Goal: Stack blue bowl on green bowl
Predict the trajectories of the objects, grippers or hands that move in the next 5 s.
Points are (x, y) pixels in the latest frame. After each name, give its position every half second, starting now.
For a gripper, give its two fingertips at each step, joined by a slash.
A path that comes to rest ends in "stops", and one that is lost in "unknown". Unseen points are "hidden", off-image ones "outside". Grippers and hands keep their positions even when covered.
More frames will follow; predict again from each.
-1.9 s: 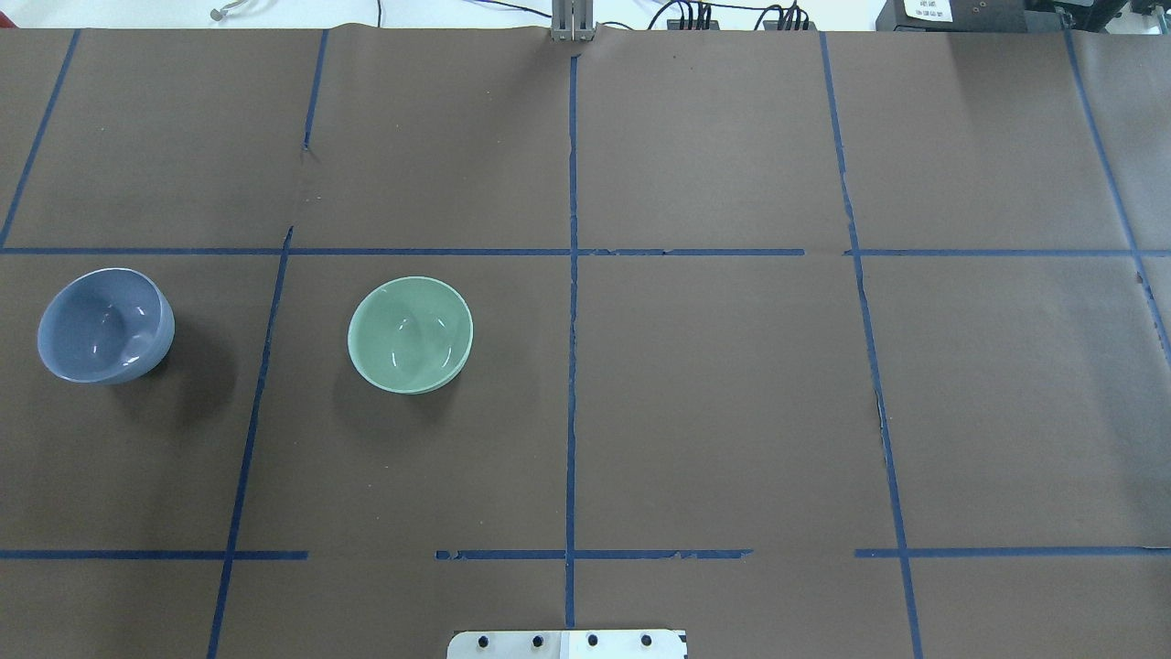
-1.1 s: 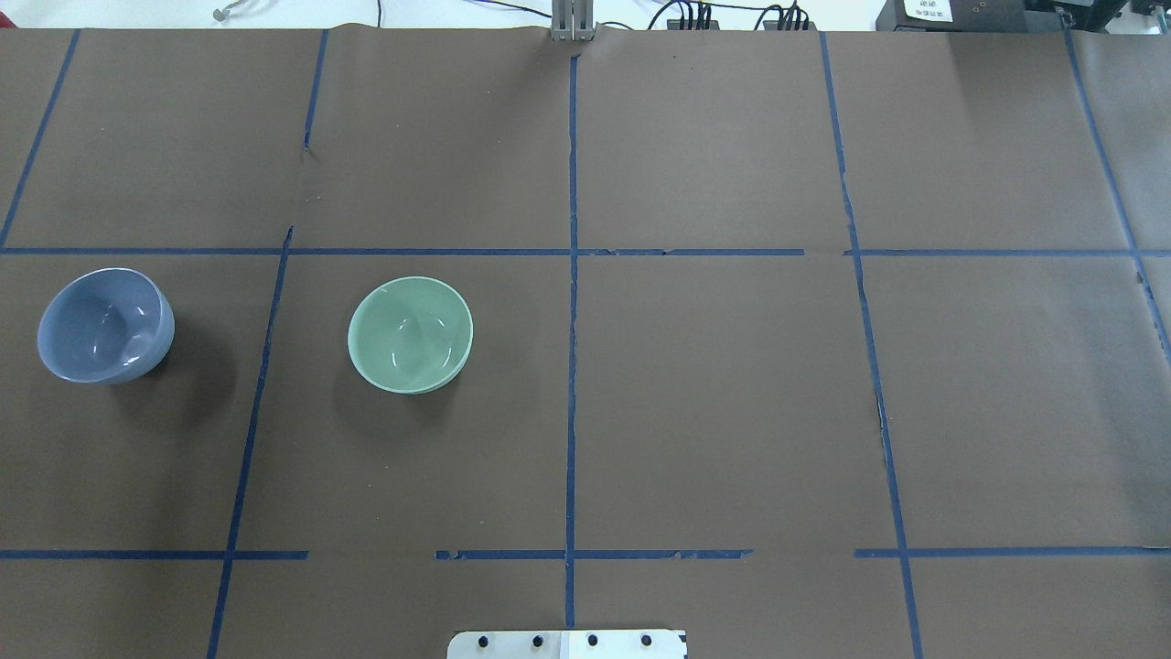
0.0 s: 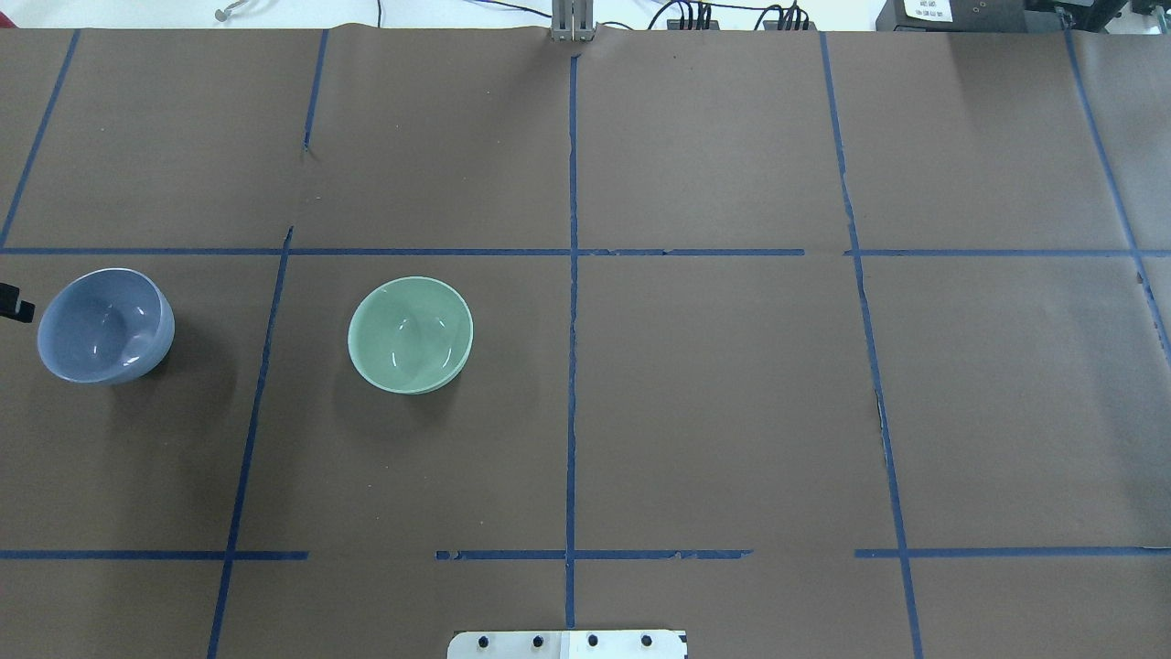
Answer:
blue bowl: (106, 326) (106, 326) (106, 326) (100, 323) (62, 292) (23, 236) (121, 238) (272, 278) (368, 311) (406, 331) (405, 329)
black gripper: (33, 315)/(0, 320) (57, 326)/(11, 330) (81, 337)/(22, 341) (61, 328)/(35, 330) outside outside outside (219, 292)/(205, 294) (319, 325)/(309, 326) (352, 340)/(342, 341) (368, 327)/(312, 338)

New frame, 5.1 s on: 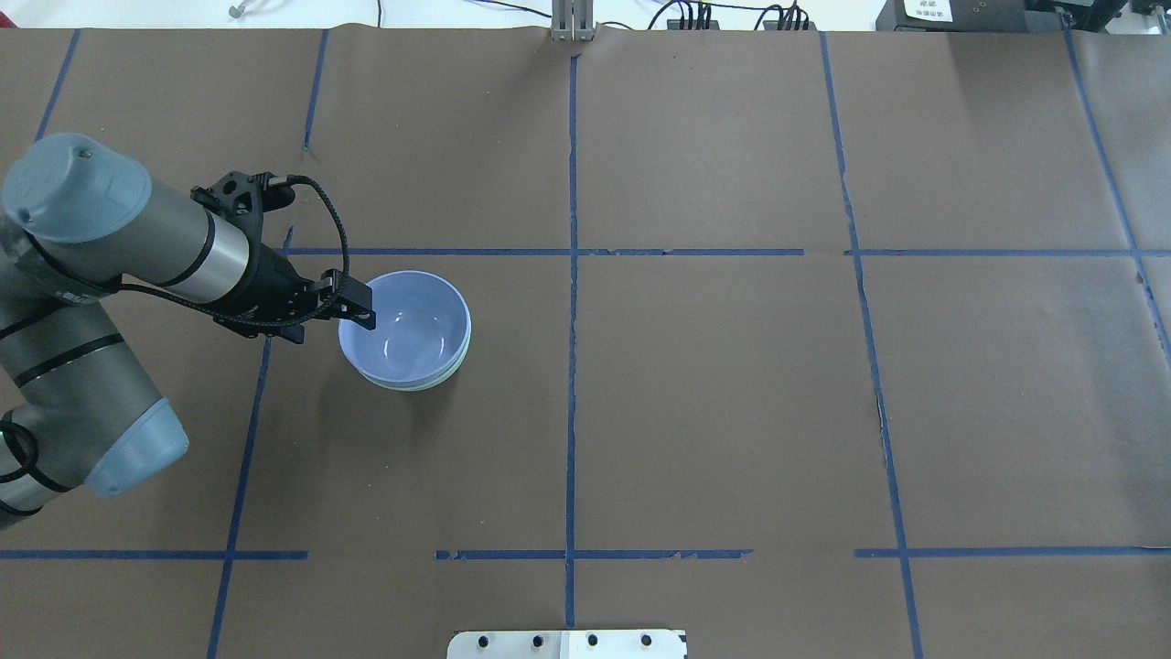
black gripper: (373, 322)/(302, 337) (292, 252)/(217, 255) outside outside outside outside outside outside outside outside outside

